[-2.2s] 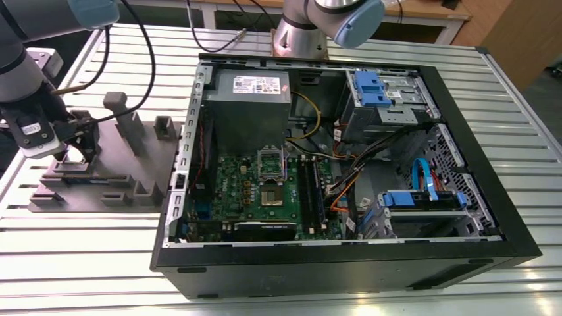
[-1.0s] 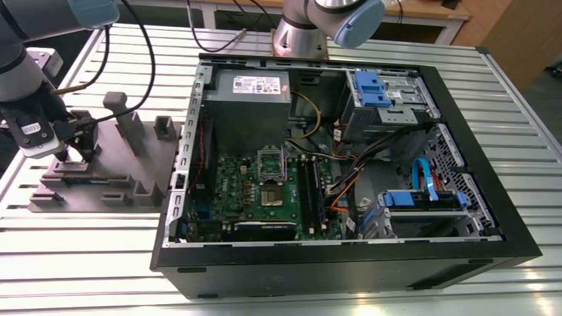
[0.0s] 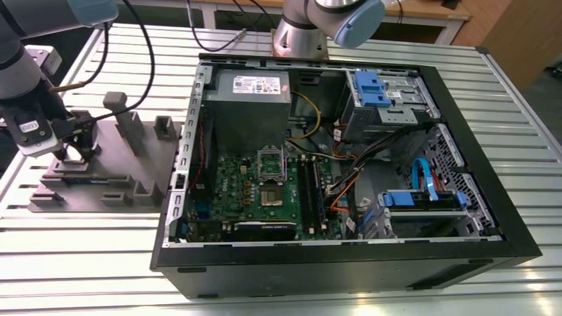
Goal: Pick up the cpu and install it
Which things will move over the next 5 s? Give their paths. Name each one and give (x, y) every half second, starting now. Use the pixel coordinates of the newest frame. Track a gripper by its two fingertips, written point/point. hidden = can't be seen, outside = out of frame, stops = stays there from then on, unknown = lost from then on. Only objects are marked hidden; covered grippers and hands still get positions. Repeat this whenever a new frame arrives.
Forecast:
silver square CPU: (73, 156) (70, 153) (68, 150) (66, 147) (66, 147) (65, 147) (65, 147) stops
gripper: (90, 163)/(68, 163) (88, 161)/(66, 161) (86, 158)/(64, 158) (85, 156)/(62, 156) (84, 156)/(62, 156) (84, 156)/(62, 156) (84, 155)/(61, 155) stops

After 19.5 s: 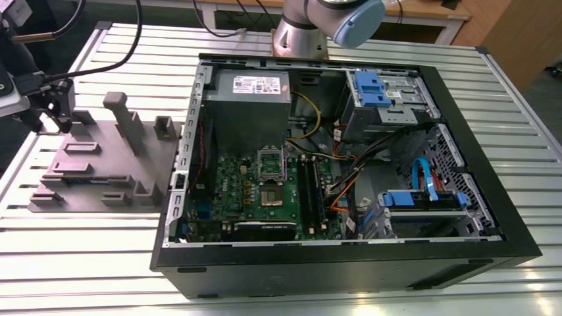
silver square CPU: (49, 126) (49, 125) (48, 125) (48, 124) (47, 123) (46, 123) (45, 122) (45, 120) stops
gripper: (68, 135)/(43, 135) (68, 135)/(42, 135) (67, 134)/(42, 134) (67, 134)/(41, 133) (66, 133)/(41, 133) (66, 133)/(41, 133) (65, 132)/(40, 132) (64, 131)/(39, 131) (63, 129)/(37, 129) stops

